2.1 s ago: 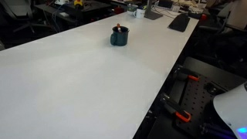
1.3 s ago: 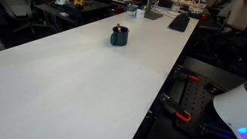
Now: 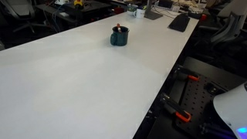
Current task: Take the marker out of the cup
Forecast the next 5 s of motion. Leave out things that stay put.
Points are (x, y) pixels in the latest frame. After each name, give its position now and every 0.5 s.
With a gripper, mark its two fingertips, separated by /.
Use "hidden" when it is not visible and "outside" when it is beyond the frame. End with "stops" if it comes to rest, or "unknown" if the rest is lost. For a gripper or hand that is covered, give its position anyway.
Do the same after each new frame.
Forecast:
gripper: outside outside outside outside outside outside (127, 3)/(112, 5) (129, 6)/(114, 8) (128, 9)/(112, 8) (130, 4)/(115, 4) (130, 4)/(115, 4)

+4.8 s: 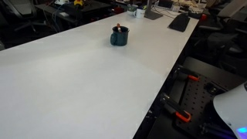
gripper: (130, 4)/(115, 4) (128, 7)/(113, 7) (127, 17)/(113, 19) (132, 20)/(119, 22) (135, 21)/(123, 24) (134, 21)/(121, 23) (133, 19)/(121, 21) (132, 21)/(121, 23) (129, 22)/(118, 24) (120, 22)/(108, 24) (121, 21)/(108, 24)

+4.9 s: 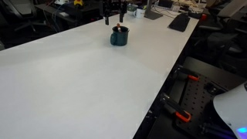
gripper: (121, 22)/(108, 24) (121, 21)/(108, 23) (123, 22)/(110, 24) (123, 23)/(110, 25) (125, 24)/(112, 27) (126, 25)/(113, 28) (123, 22)/(110, 25) (123, 23)/(110, 25) (120, 25)/(107, 28) (119, 25)/(106, 26) (118, 25)/(109, 26)

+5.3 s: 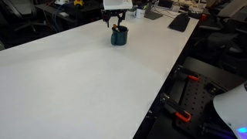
gripper: (118, 25)/(109, 26) (120, 24)/(107, 25) (121, 23)/(108, 24) (120, 20)/(107, 20) (123, 20)/(109, 20) (127, 23)/(114, 24) (127, 23)/(114, 24) (127, 24)/(114, 25) (125, 26)/(115, 27) (122, 25)/(119, 25) (121, 25)/(119, 25)

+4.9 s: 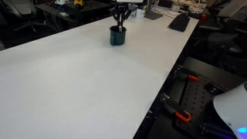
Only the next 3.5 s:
marker with orange-brown cap: (120, 31) (120, 29) (119, 17) (121, 11) (122, 19) (123, 24) (125, 29) (121, 35)
gripper: (121, 25)/(119, 25) (121, 24)/(119, 24) (120, 11)/(117, 11) (123, 4)/(120, 4) (124, 13)/(121, 13) (125, 20)/(123, 20) (126, 23)/(123, 23) (127, 24)/(122, 24)

